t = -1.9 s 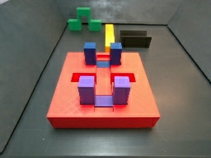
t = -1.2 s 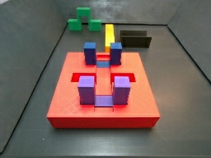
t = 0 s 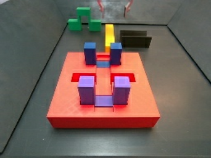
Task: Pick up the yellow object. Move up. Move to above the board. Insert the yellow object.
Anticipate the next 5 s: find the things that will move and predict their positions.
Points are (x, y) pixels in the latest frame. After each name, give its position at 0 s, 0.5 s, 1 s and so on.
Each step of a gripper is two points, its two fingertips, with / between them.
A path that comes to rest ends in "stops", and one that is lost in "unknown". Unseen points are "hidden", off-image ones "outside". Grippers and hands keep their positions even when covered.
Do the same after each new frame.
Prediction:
yellow bar: (110, 38) (110, 38) (109, 38) (108, 37) (107, 37) (108, 37) (109, 36) (112, 36) (112, 27) hidden hidden
gripper: (124, 17)/(104, 17) (120, 29)/(101, 29) (118, 34)/(100, 34) (117, 36)/(99, 37) (113, 39)/(102, 39) (112, 38)/(104, 38) (113, 37)/(105, 37) (115, 37)/(106, 37) (116, 26)/(107, 26) outside outside

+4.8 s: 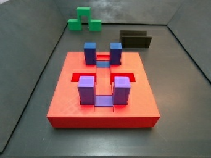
yellow bar: hidden hidden hidden hidden (105, 9) (105, 34) (106, 47) (105, 51) (105, 54) (104, 55) (104, 58)
gripper: outside outside outside outside outside (115, 33)/(98, 33) (113, 50)/(97, 49) (113, 53)/(97, 52) (112, 53)/(96, 53) (110, 54)/(94, 54) (111, 56)/(95, 55)

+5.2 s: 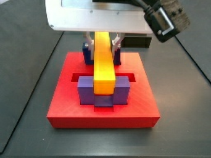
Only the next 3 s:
yellow bar: (104, 59) (107, 67) (106, 73) (106, 76) (106, 76) (105, 77) (105, 80)
gripper: (110, 58)/(94, 58) (114, 66)/(99, 65) (111, 71)/(97, 70) (112, 74)/(98, 74) (112, 73)/(98, 73) (111, 74)/(97, 74) (111, 77)/(97, 76)

